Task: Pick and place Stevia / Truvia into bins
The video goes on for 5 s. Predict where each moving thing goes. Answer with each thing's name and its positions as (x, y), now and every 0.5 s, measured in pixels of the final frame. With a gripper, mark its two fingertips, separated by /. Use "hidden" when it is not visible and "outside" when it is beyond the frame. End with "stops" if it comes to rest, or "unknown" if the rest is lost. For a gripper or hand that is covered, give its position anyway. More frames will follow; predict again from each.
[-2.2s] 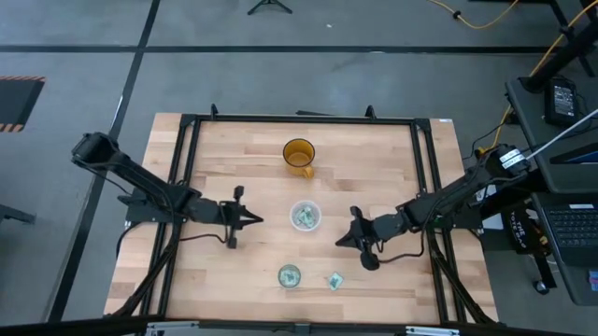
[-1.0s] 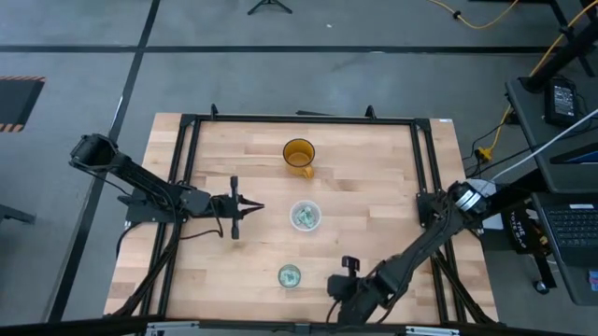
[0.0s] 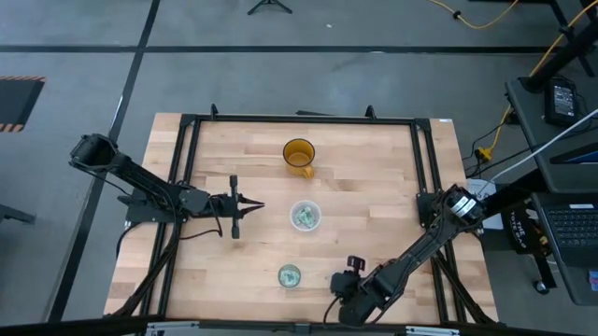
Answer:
green sweetener packet: hidden hidden hidden hidden hidden (329, 270) (323, 262) (314, 260) (298, 271) (294, 273) (290, 275)
robot's right gripper: (338, 294)/(339, 285) (332, 291)/(333, 281) (333, 287)/(334, 279) (334, 283)/(334, 283) (333, 281)/(333, 281) (329, 272)/(329, 272) (322, 268)/(322, 268) (313, 266)/(313, 266) (298, 276)/(298, 276) (296, 275)/(296, 275) (292, 279)/(292, 279)

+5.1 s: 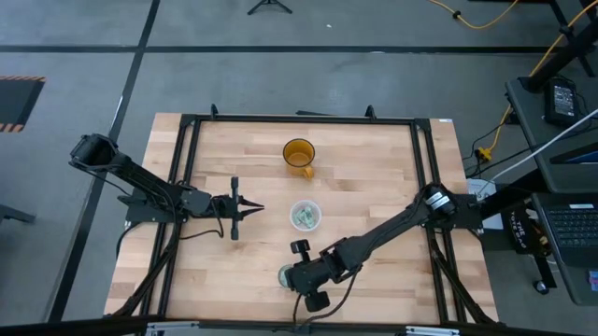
robot's left gripper: (265, 207)/(265, 208) (265, 207)/(265, 208) (265, 207)/(265, 208) (265, 207)/(265, 208) (265, 207)/(265, 208) (265, 207)/(265, 208) (265, 212)/(265, 213) (265, 212)/(265, 213) (267, 195)/(267, 196) (253, 187)/(253, 188) (242, 177)/(242, 177)
robot's right gripper: (292, 279)/(292, 279) (291, 281)/(291, 281) (290, 281)/(290, 281) (290, 281)/(289, 279) (289, 282)/(287, 275) (296, 266)/(296, 266) (298, 267)/(298, 266) (313, 257)/(313, 257) (328, 224)/(328, 224) (340, 199)/(340, 199) (354, 186)/(354, 186)

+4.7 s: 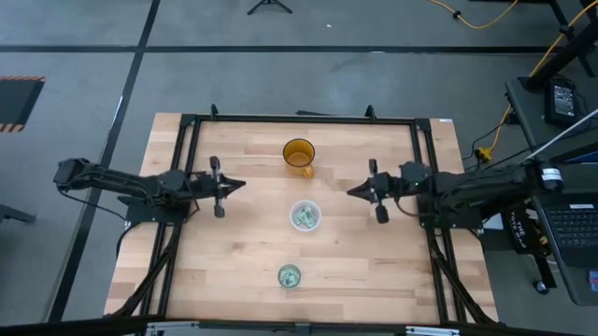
robot's left gripper: (247, 183)/(247, 183) (239, 173)/(239, 173) (235, 167)/(235, 167) stops
robot's right gripper: (347, 194)/(347, 194) (355, 186)/(355, 186) (356, 188)/(356, 188) (358, 189)/(358, 189) (367, 184)/(367, 184) (368, 180)/(368, 179) (368, 181)/(367, 180) (369, 199)/(369, 198) (374, 206)/(374, 205) stops

